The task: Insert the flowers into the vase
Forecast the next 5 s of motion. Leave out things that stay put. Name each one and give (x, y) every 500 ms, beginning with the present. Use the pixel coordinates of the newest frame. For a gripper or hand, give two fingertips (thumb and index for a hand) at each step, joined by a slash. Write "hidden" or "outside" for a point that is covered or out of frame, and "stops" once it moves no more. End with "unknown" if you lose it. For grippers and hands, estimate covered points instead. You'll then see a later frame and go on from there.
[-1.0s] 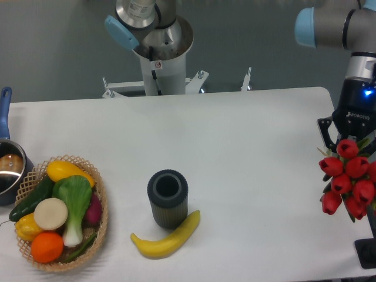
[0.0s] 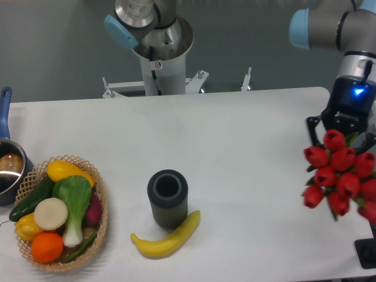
red tulip bouquet: (342, 176) (264, 175) (204, 147) (172, 122) (162, 125) (164, 137) (167, 150) (168, 161) (169, 169) (170, 175) (174, 177)
gripper: (334, 175)/(321, 171) (261, 195)/(249, 187) (208, 174)/(198, 166) (176, 159)/(168, 150) (163, 162)/(155, 153) (164, 168)/(156, 158) (166, 177)/(158, 168) (167, 182)/(160, 174) (169, 188)/(162, 180) (170, 191)/(162, 182) (174, 193)/(166, 184)

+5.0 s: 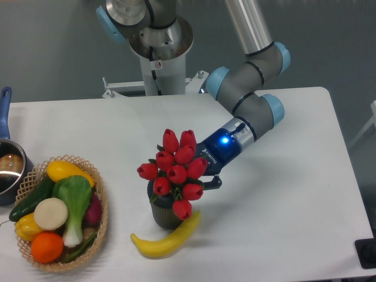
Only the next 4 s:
red tulip bouquet: (174, 177) (175, 179) (172, 181) (169, 184) (165, 184) (164, 184) (164, 184) (147, 185) (130, 186)
dark gray ribbed vase: (168, 199) (168, 199) (168, 199) (168, 199) (168, 199) (168, 199) (168, 199) (153, 200) (137, 202)
yellow banana: (169, 239) (169, 239) (169, 239) (169, 239) (169, 239) (171, 238) (178, 234) (175, 233) (167, 233)
human hand: outside outside outside outside (122, 281)/(135, 270) (126, 276)/(141, 256) (138, 269)/(156, 243) (142, 272)/(159, 245) (139, 275)/(153, 247)
gripper: (174, 193)/(166, 184) (176, 194)/(168, 185) (176, 196)/(166, 184) (179, 197)/(165, 181) (188, 198)/(163, 168) (203, 186)/(175, 161) (263, 156)/(230, 141) (362, 92)/(319, 93) outside/(341, 54)

